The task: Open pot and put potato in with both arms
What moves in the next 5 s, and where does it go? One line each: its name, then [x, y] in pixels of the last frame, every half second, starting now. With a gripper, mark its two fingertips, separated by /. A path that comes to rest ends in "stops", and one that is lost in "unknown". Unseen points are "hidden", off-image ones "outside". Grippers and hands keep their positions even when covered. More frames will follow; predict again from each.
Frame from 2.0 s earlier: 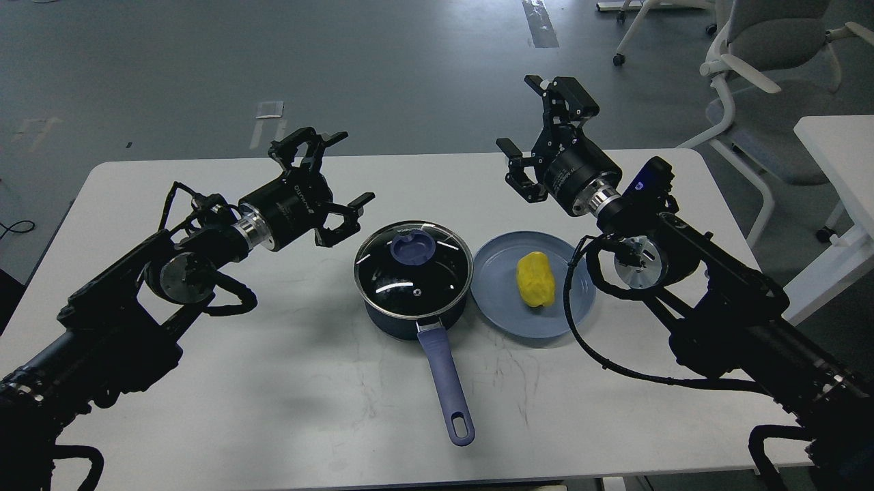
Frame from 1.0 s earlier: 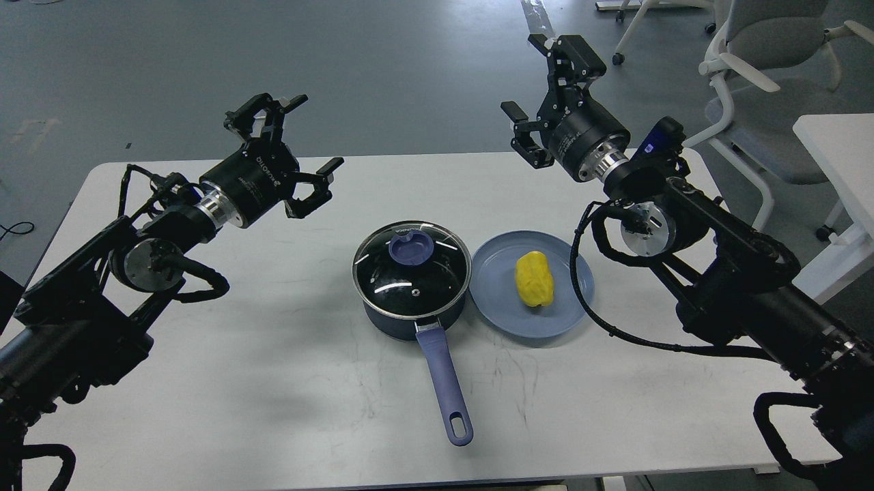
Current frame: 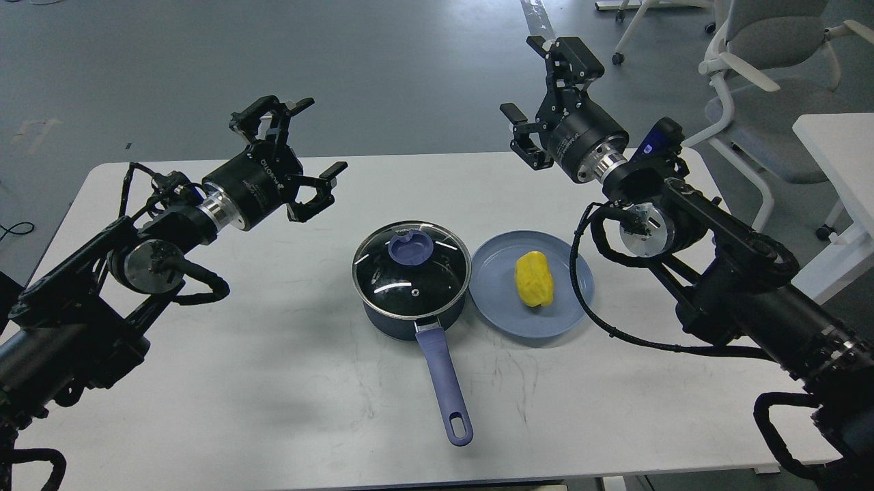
robot's left gripper: [299, 96]/[334, 153] [317, 34]/[310, 82] [405, 144]/[362, 118] [459, 213]/[424, 157] [479, 246]/[445, 194] [459, 248]/[424, 202] [454, 236]/[418, 195] [454, 238]/[417, 196] [454, 249]/[418, 207] [447, 261]/[412, 219] [442, 261]/[407, 220]
robot's right gripper: [536, 39]/[508, 101] [545, 42]/[517, 103] [572, 39]/[543, 100] [606, 47]/[573, 105] [630, 53]/[597, 111] [647, 46]/[612, 104] [642, 43]/[607, 102] [640, 45]/[605, 103] [640, 50]/[606, 108] [655, 62]/[617, 118] [670, 59]/[631, 116]

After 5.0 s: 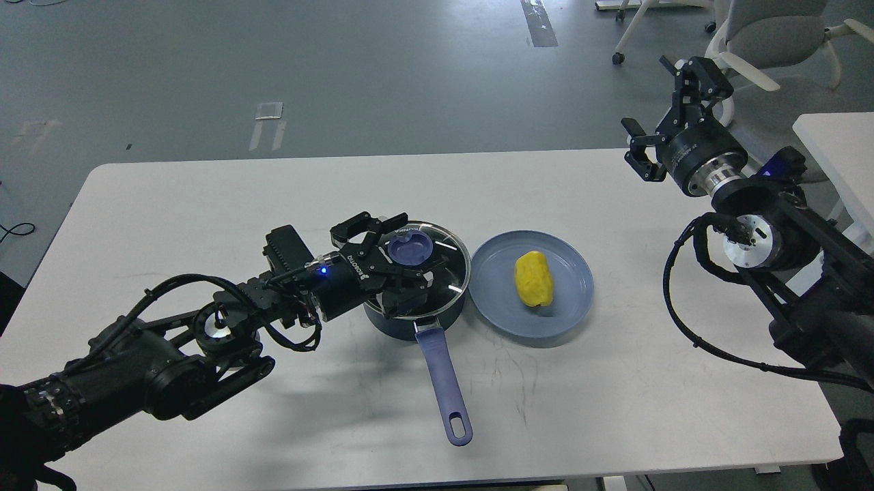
glass lid with blue knob: [411, 269] [415, 269] [415, 257] [347, 232] [274, 250] [265, 279] [276, 288] stops
robot's left gripper: [442, 261]/[407, 220] [434, 254]/[418, 236] [432, 250]/[415, 231] [374, 206]/[356, 188] [274, 250]/[254, 238] [276, 259]/[249, 247] [291, 274]/[250, 257] [279, 230]/[237, 216] [208, 12]/[182, 38] [250, 28]/[276, 93] [298, 11]/[334, 84]
robot's right gripper: [670, 59]/[631, 116] [673, 59]/[634, 115] [673, 64]/[635, 120] [673, 65]/[634, 121] [668, 71]/[631, 126] [674, 77]/[637, 131] [674, 80]/[637, 134] [677, 78]/[639, 133] [683, 67]/[645, 123] [652, 37]/[615, 97] [645, 44]/[656, 84]

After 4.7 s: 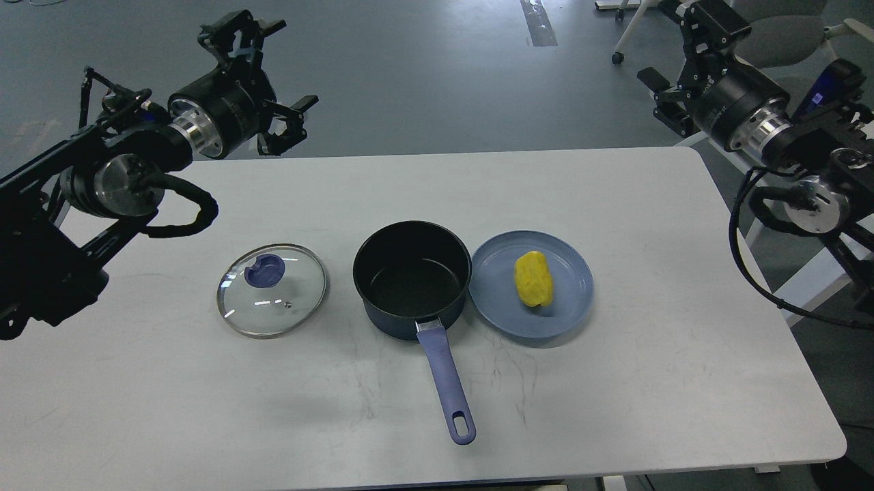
yellow potato: [534, 278] [534, 278] [534, 278] [534, 278] [534, 278] [530, 278] [522, 277] [515, 271] [504, 212] [476, 221] [440, 273]
robot's left gripper: [267, 19]/[299, 86] [308, 15]/[343, 88] [297, 44]/[331, 113] [291, 44]/[328, 112] [279, 61]/[318, 125] [274, 72]/[313, 135] [271, 69]/[311, 131] [270, 69]/[310, 131] [270, 68]/[310, 131] [264, 65]/[304, 128] [249, 57]/[291, 121]
robot's right gripper: [666, 4]/[640, 70] [622, 92]/[643, 116] [575, 191]/[604, 195] [547, 252]/[578, 252] [536, 259]/[569, 256] [512, 266]/[540, 262] [512, 272]/[530, 268] [503, 273]/[520, 269] [514, 201]/[531, 197] [417, 233]/[434, 227] [380, 249]/[418, 236]

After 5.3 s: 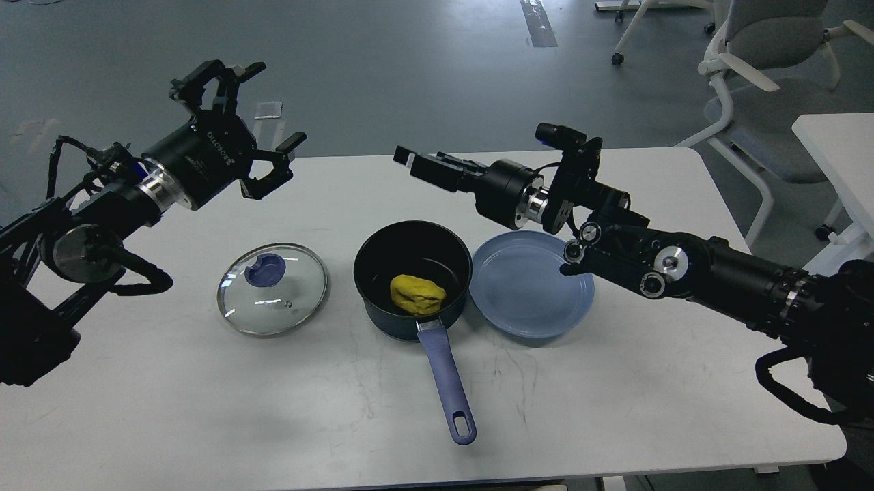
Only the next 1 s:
robot's left gripper: [250, 59]/[292, 122] [261, 69]/[305, 130] [254, 97]/[299, 152]
robot's right gripper: [400, 152]/[436, 159] [521, 19]/[499, 85] [538, 32]/[513, 95]

